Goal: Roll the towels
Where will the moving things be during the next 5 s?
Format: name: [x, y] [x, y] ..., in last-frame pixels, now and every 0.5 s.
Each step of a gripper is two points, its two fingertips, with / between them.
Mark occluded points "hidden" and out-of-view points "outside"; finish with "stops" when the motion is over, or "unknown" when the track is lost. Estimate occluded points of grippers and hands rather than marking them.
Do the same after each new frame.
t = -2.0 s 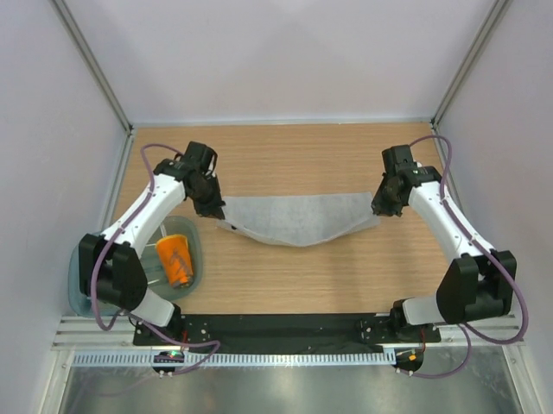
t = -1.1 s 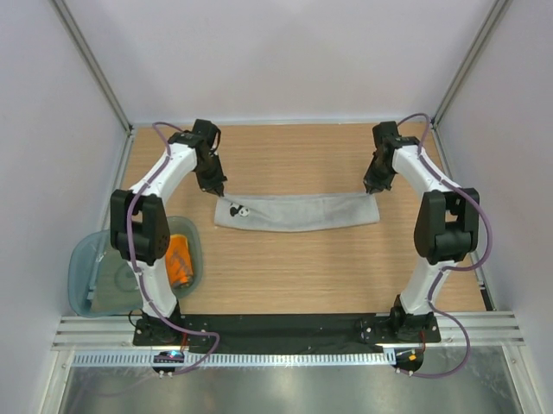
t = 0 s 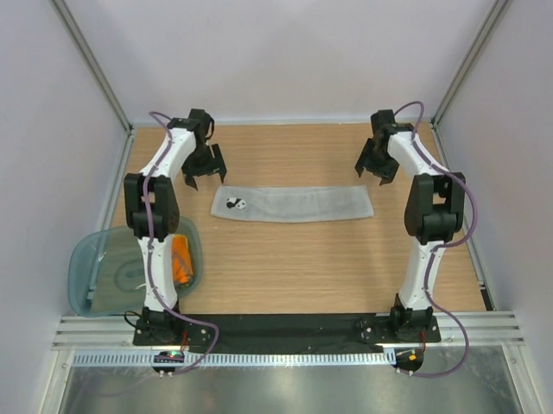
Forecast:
grey panda towel: [292, 204] [292, 204] [292, 204] [297, 205] [300, 205] stops
robot's left gripper: [200, 189]/[222, 182] [235, 198]/[239, 197] [232, 213]/[235, 213] [225, 224]/[228, 224] [223, 225]/[225, 225] [219, 209]/[226, 207] [210, 218]/[219, 217] [208, 219]/[216, 219] [208, 220]/[215, 219] [207, 220]/[214, 219] [194, 221]/[222, 219]
robot's right gripper: [361, 176]/[380, 184] [309, 190]/[309, 190] [298, 213]/[298, 213] [312, 216]/[312, 216] [315, 215]/[318, 218] [348, 185]/[357, 193] [376, 215]/[377, 216] [364, 208]/[364, 208] [360, 214]/[360, 214] [370, 196]/[376, 208] [376, 212]/[384, 225]

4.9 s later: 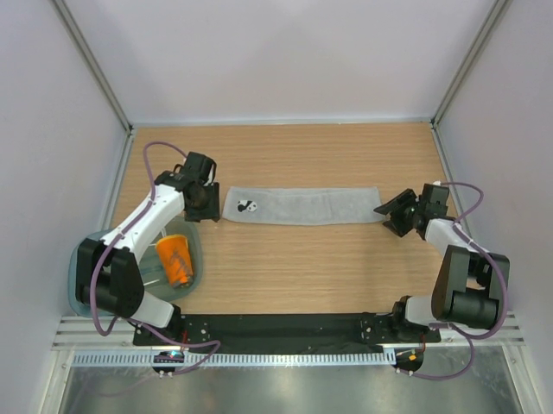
grey panda towel: [303, 205] [303, 205] [307, 205] [315, 205] [312, 205] [301, 207] [295, 208] stops
robot's left gripper: [202, 220]/[216, 220] [185, 208]/[216, 205] [187, 211]/[218, 207] [187, 210]/[218, 206] [185, 209]/[216, 205] [184, 209]/[216, 205] [183, 209]/[214, 205] [211, 198]/[239, 195] [262, 197]/[284, 195] [265, 199]/[278, 199] [253, 188]/[272, 189]
robot's right gripper: [376, 210]/[384, 223] [377, 211]/[383, 221] [391, 217]/[391, 218] [381, 170]/[381, 170] [311, 168]/[312, 168] [271, 188]/[272, 188] [251, 210]/[270, 211] [298, 171]/[306, 174] [322, 229]/[324, 230] [325, 236]/[327, 237] [319, 228]/[321, 229]

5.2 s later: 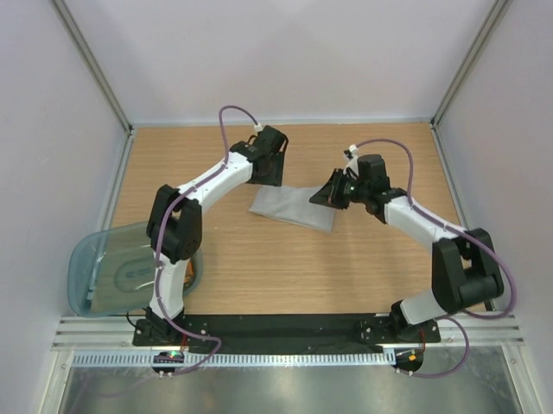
grey panda towel: [296, 207] [298, 209] [300, 211] [299, 212] [299, 213] [302, 213] [304, 213] stops
robot's left gripper: [259, 183]/[276, 184] [278, 203]/[293, 206] [258, 189]/[274, 190] [262, 177]/[282, 181] [295, 210]/[313, 215] [311, 225]/[326, 232] [323, 240]/[335, 250] [324, 241]/[336, 252] [325, 237]/[337, 248] [327, 235]/[339, 246] [327, 241]/[335, 248]
robot's right gripper: [312, 200]/[312, 200] [320, 220]/[320, 220] [325, 234]/[325, 234] [322, 207]/[328, 211] [329, 215]/[331, 216] [334, 213]/[342, 218] [378, 190]/[396, 201] [390, 202]/[409, 215] stops

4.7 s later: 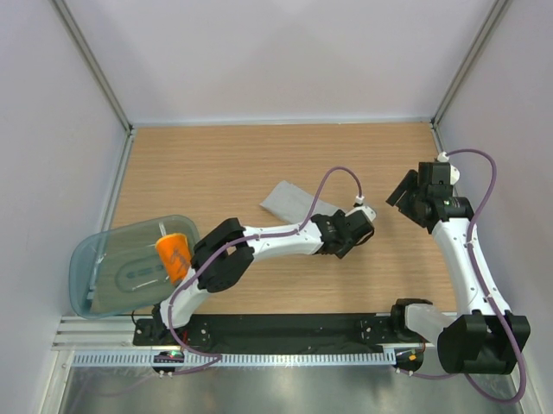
grey panda towel: [306, 213] [308, 215] [305, 214] [304, 216] [304, 216] [302, 216] [296, 214] [290, 212] [287, 210] stops
robot's left gripper: [328, 236]/[340, 246] [330, 243]/[332, 244] [323, 246]/[323, 246] [323, 248]/[323, 248] [322, 246]/[322, 246] [312, 245]/[312, 245] [301, 235]/[302, 235] [292, 238]/[292, 238] [290, 236]/[290, 236] [288, 234]/[288, 234] [283, 234]/[284, 233]
robot's right gripper: [391, 201]/[410, 214] [389, 202]/[406, 214] [349, 226]/[360, 240] [339, 221]/[347, 233] [340, 229]/[341, 231] [347, 215]/[353, 220] [354, 204]/[360, 209] [325, 206]/[326, 207] [308, 212]/[308, 212] [303, 217]/[303, 217] [305, 209]/[305, 209]

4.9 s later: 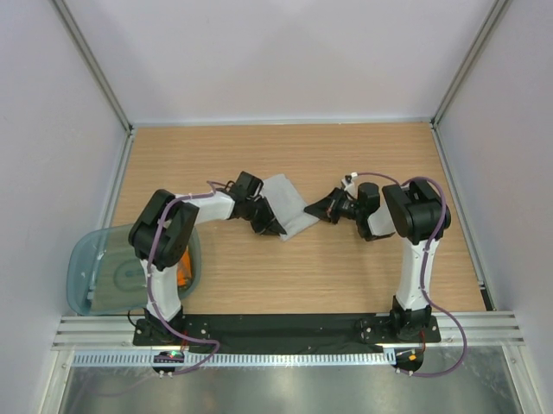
grey panda towel: [285, 207] [283, 208] [283, 208] [283, 208] [283, 208] [284, 209] [285, 212] [288, 216] [291, 220] stops
robot's left gripper: [284, 234]/[284, 233] [279, 236]/[281, 234] [280, 236]/[281, 235] [281, 235]/[282, 235] [282, 235]/[282, 235] [282, 236]/[283, 235] [280, 240]/[283, 237] [259, 241]/[270, 237] [282, 239]/[297, 247] [295, 241]/[309, 251] [298, 244]/[310, 252]
robot's right gripper: [305, 210]/[305, 210] [306, 209]/[306, 209] [311, 197]/[322, 202] [307, 229]/[323, 236] [299, 218]/[310, 223] [303, 222]/[306, 224] [303, 224]/[305, 225] [311, 230]/[313, 231] stops

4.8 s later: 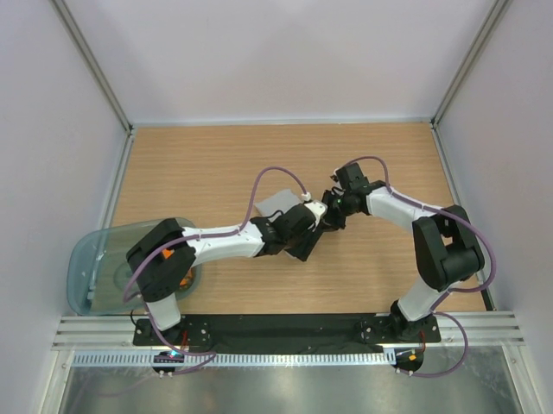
grey panda towel: [290, 221] [291, 220] [294, 223] [299, 228] [292, 223] [285, 217] [284, 213] [283, 212] [286, 216] [291, 221] [294, 222]
robot's left gripper: [297, 243]/[310, 252] [301, 245]/[310, 252] [306, 248]/[307, 248] [307, 251]/[309, 252] [303, 245]/[305, 244] [296, 235]/[297, 234] [296, 231]/[297, 230] [292, 231]/[295, 228] [287, 227]/[297, 228] [290, 237]/[302, 241] [296, 244]/[299, 245]
robot's right gripper: [310, 229]/[312, 231] [312, 230]/[315, 232] [317, 230]/[319, 232] [327, 211]/[346, 221] [331, 212]/[349, 222] [310, 223]/[325, 233] [300, 222]/[309, 228] [301, 223]/[303, 224] [304, 226]/[306, 227] [307, 230]/[309, 231] [306, 231]/[308, 232]

